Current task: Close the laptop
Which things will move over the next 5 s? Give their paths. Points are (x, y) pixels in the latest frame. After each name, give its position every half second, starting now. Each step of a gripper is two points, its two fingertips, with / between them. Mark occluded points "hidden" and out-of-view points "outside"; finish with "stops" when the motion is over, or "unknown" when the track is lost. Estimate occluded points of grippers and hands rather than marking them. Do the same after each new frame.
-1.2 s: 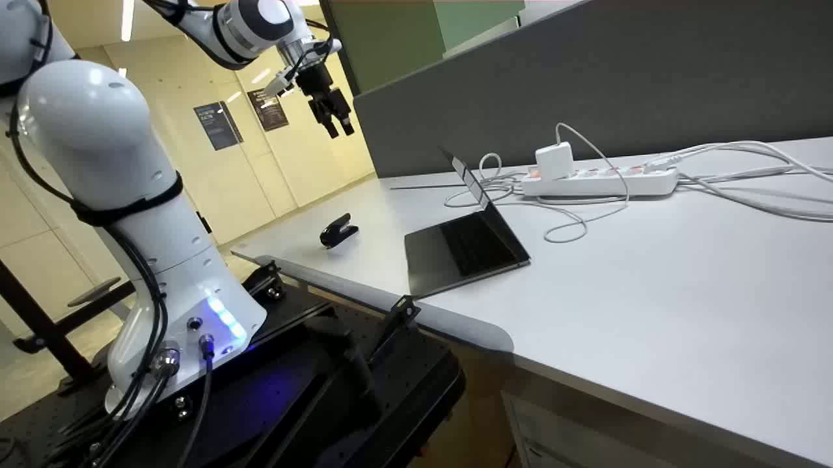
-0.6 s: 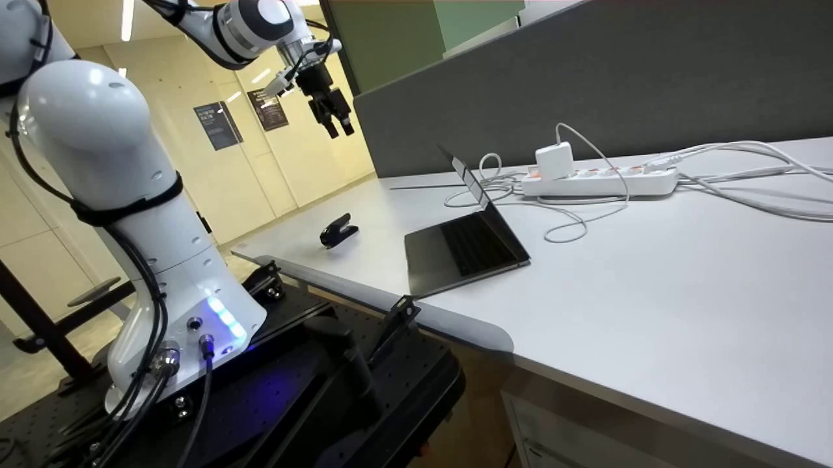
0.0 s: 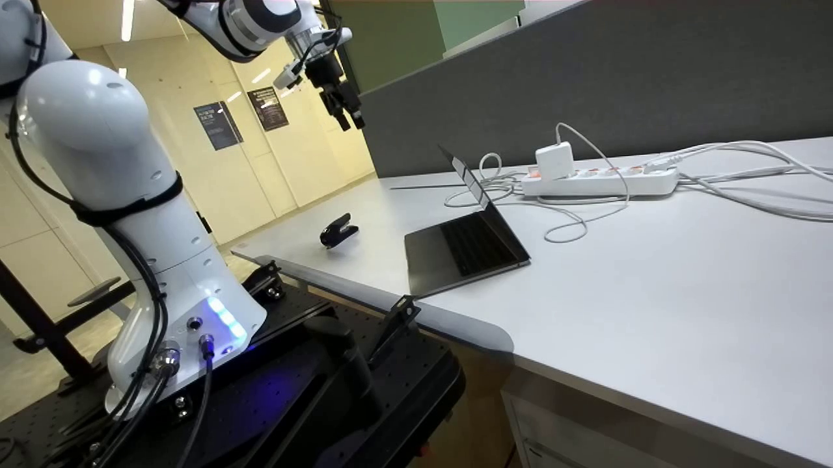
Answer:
gripper: (361, 127)/(347, 129) (395, 102)/(384, 101) (410, 89)/(402, 84) (423, 94)/(417, 87) (452, 108)/(448, 99) (462, 131)/(457, 122) (462, 139)/(455, 132) (454, 145)/(447, 139) (449, 158)/(441, 150) (433, 176)/(427, 168) (424, 200)/(418, 190)

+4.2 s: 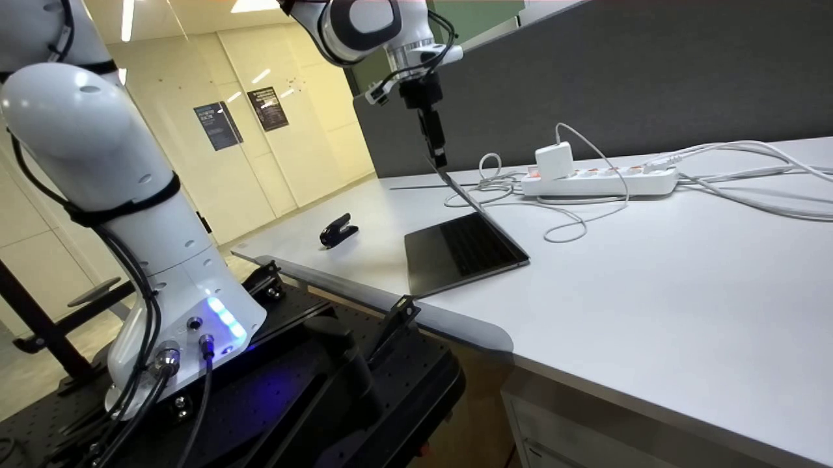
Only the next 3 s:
gripper: (443, 164)/(436, 156) (427, 185)/(422, 176) (426, 209)/(419, 199) (429, 230)/(422, 217) (417, 242)/(412, 229) (409, 256)/(405, 242) (412, 239)/(409, 225)

